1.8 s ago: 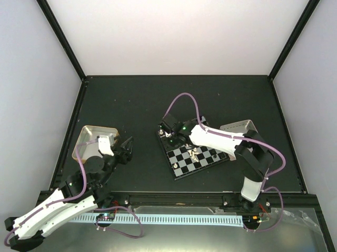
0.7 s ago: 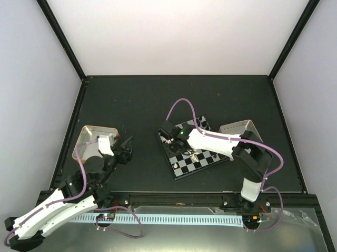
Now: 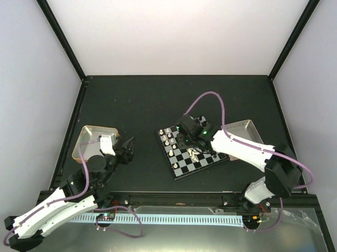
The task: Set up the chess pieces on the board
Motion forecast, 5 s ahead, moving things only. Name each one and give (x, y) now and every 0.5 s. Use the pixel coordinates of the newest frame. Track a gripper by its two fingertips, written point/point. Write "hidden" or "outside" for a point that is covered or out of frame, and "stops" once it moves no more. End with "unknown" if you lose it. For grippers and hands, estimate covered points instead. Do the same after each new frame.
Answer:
white chess piece: (191, 152) (191, 152) (191, 152) (191, 152) hidden hidden hidden hidden hidden (177, 141) (177, 147)
left gripper: (133, 137)/(134, 140) (140, 139)/(140, 142) (144, 140)/(144, 144) (145, 140)/(144, 144) (145, 140)/(144, 144) (145, 140)/(144, 144) (144, 140)/(144, 143) (144, 140)/(144, 143) (151, 138)/(151, 141) (164, 137)/(164, 140) (174, 141)/(174, 144)
right gripper: (180, 146)/(185, 145) (186, 149)/(190, 149) (188, 151)/(192, 150) (185, 151)/(189, 150) (181, 151)/(185, 151) (179, 151)/(183, 150) (179, 150)/(183, 149) (179, 150)/(183, 149) (181, 145)/(184, 146) (180, 142)/(180, 146) (178, 146)/(176, 151)

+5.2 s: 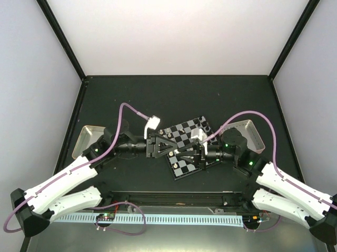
white chess piece: (176, 152) (175, 152) hidden hidden hidden hidden hidden (168, 146) stops
left gripper: (176, 144)/(176, 148) (178, 146)/(178, 149) (174, 145)/(174, 148) (169, 144)/(168, 149) (170, 145)/(169, 150) (170, 145)/(169, 150) (164, 142)/(164, 148) (156, 139)/(156, 145) (152, 139)/(151, 144) stops
right gripper: (177, 151)/(176, 155) (177, 149)/(175, 156) (183, 144)/(182, 155) (191, 144)/(194, 155) (191, 144)/(194, 155) (191, 144)/(194, 155) (191, 147)/(194, 155) (190, 152)/(195, 155) (188, 153)/(193, 154) (186, 152)/(191, 152) (184, 153)/(189, 152)

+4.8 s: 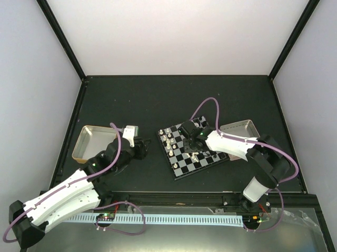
white pawn: (188, 154) (188, 154) (188, 154) (188, 154) hidden hidden (177, 151) (177, 151) (177, 151) (177, 151) hidden
white rook: (193, 153) (193, 153) (193, 153) hidden hidden hidden hidden (166, 137) (164, 137) (166, 138) (168, 146)
left gripper: (151, 139)/(150, 143) (150, 139)/(149, 143) (150, 140)/(149, 143) (150, 140)/(148, 143) (150, 140)/(148, 143) (150, 140)/(149, 143) (158, 140)/(157, 144) (165, 139)/(166, 143) (165, 136)/(167, 141) (166, 138)/(167, 141) (167, 145)/(167, 148)
right gripper: (186, 152)/(191, 152) (180, 153)/(185, 152) (175, 154)/(179, 153) (176, 153)/(180, 152) (180, 158)/(185, 157) (179, 158)/(183, 157) (170, 134)/(171, 138) (165, 132)/(167, 137) (163, 133)/(165, 137) (165, 134)/(167, 138) (166, 141)/(167, 145)

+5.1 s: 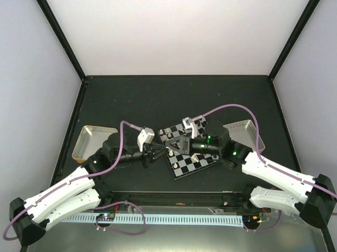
white rook: (168, 148) (169, 146) (170, 144) hidden hidden hidden hidden hidden hidden (177, 173) (177, 173)
left gripper: (167, 147)/(167, 149) (168, 145)/(168, 147) (169, 143)/(169, 145) (171, 149)/(170, 152) (173, 157)/(171, 162) (175, 166)/(172, 171) (180, 171)/(176, 173) (180, 171)/(176, 174) (178, 168)/(173, 172) (162, 152)/(159, 157) (147, 145)/(145, 151)
right gripper: (166, 143)/(167, 146) (167, 141)/(169, 145) (168, 140)/(170, 144) (180, 139)/(181, 145) (197, 138)/(196, 146) (211, 138)/(209, 148) (213, 138)/(212, 150) (213, 138)/(212, 150) (209, 141)/(208, 150) (195, 151)/(198, 155) (189, 158)/(193, 158)

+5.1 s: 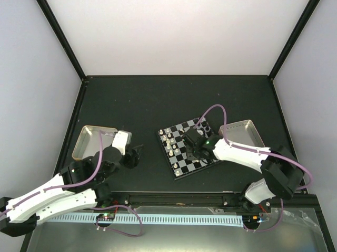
left gripper: (143, 145)/(142, 150) (144, 146)/(141, 151) (144, 146)/(141, 151) (144, 147)/(141, 151) (144, 147)/(141, 152) (144, 147)/(141, 152) (144, 148)/(142, 152) (144, 148)/(142, 152) (145, 148)/(143, 153) (146, 149)/(144, 154) (152, 150)/(149, 156)
right gripper: (188, 159)/(193, 159) (187, 159)/(192, 159) (184, 159)/(188, 158) (178, 159)/(182, 158) (175, 156)/(180, 155) (173, 155)/(177, 154) (172, 159)/(176, 158) (172, 161)/(177, 160) (175, 151)/(180, 150) (178, 141)/(183, 140) (178, 136)/(182, 135)

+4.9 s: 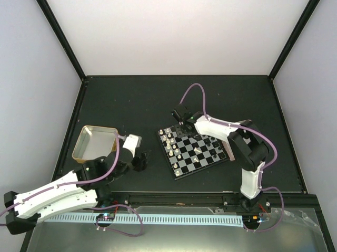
left gripper: (151, 150)/(148, 155) (153, 150)/(150, 156) (154, 150)/(152, 155) (161, 147)/(159, 152) (173, 144)/(174, 148) (176, 144)/(176, 147) stops
right gripper: (178, 136)/(183, 135) (177, 135)/(181, 134) (178, 133)/(181, 133) (177, 133)/(179, 134) (171, 135)/(173, 137) (171, 137)/(172, 140) (171, 137)/(173, 141) (172, 142)/(174, 145) (175, 141)/(176, 144) stops

